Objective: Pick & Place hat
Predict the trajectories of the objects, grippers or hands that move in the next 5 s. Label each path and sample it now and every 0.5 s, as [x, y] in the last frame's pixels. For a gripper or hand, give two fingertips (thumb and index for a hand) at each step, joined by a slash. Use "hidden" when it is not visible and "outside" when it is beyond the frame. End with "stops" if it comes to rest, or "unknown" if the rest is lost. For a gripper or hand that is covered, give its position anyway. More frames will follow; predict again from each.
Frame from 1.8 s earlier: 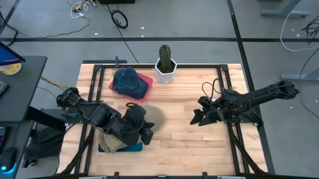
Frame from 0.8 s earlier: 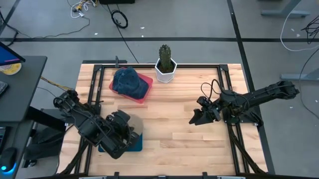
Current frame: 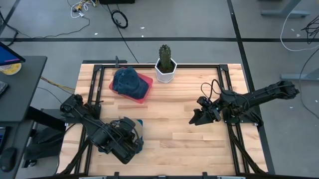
robot's left gripper: [134, 134]/[134, 135] [134, 137]/[134, 137] [134, 137]/[134, 137] [134, 137]/[134, 137] [139, 138]/[139, 138] [130, 137]/[130, 137] [123, 136]/[124, 136] [124, 136]/[124, 136] [123, 137]/[123, 137] [123, 137]/[128, 138] [116, 131]/[127, 135]
robot's right gripper: [195, 124]/[189, 123] [195, 125]/[189, 123] [195, 125]/[189, 123] [195, 125]/[189, 123] [195, 125]/[189, 123] [194, 124]/[189, 122] [192, 121]/[187, 120] [191, 119]/[187, 119] [188, 115]/[185, 116] stops

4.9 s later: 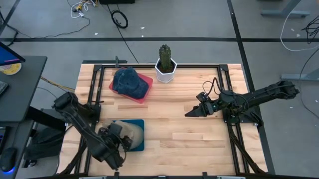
robot's left gripper: [117, 132]/[127, 136] [122, 116]/[132, 120] [138, 108]/[146, 118] [163, 98]/[167, 112] [173, 94]/[174, 96] [172, 95]/[172, 95] [148, 89]/[148, 89] [124, 87]/[124, 87] [110, 89]/[110, 89] [110, 92]/[110, 92] [117, 97]/[117, 97]
robot's right gripper: [188, 115]/[185, 116] [188, 115]/[185, 116] [199, 107]/[192, 109] [211, 101]/[207, 96] [224, 94]/[220, 87] [222, 95]/[219, 90] stops

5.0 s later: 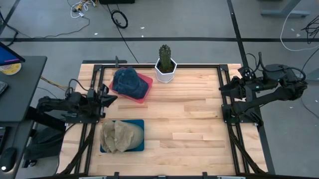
robot's left gripper: [117, 97]/[117, 97] [121, 100]/[121, 100] [124, 105]/[124, 105] stops
robot's right gripper: [220, 94]/[218, 90] [220, 95]/[218, 91] [220, 95]/[218, 91] [218, 96]/[217, 92] [215, 91]/[215, 85] [231, 91]/[231, 91] [235, 89]/[235, 89] [232, 94]/[232, 94] [215, 102]/[215, 102] [207, 100]/[207, 100] [201, 106]/[201, 106]

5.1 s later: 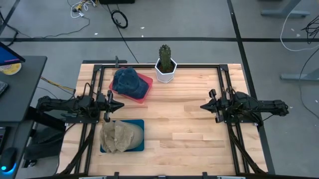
human hand: outside outside outside outside outside outside outside [0, 161]/[7, 156] [0, 157]/[7, 150] stops

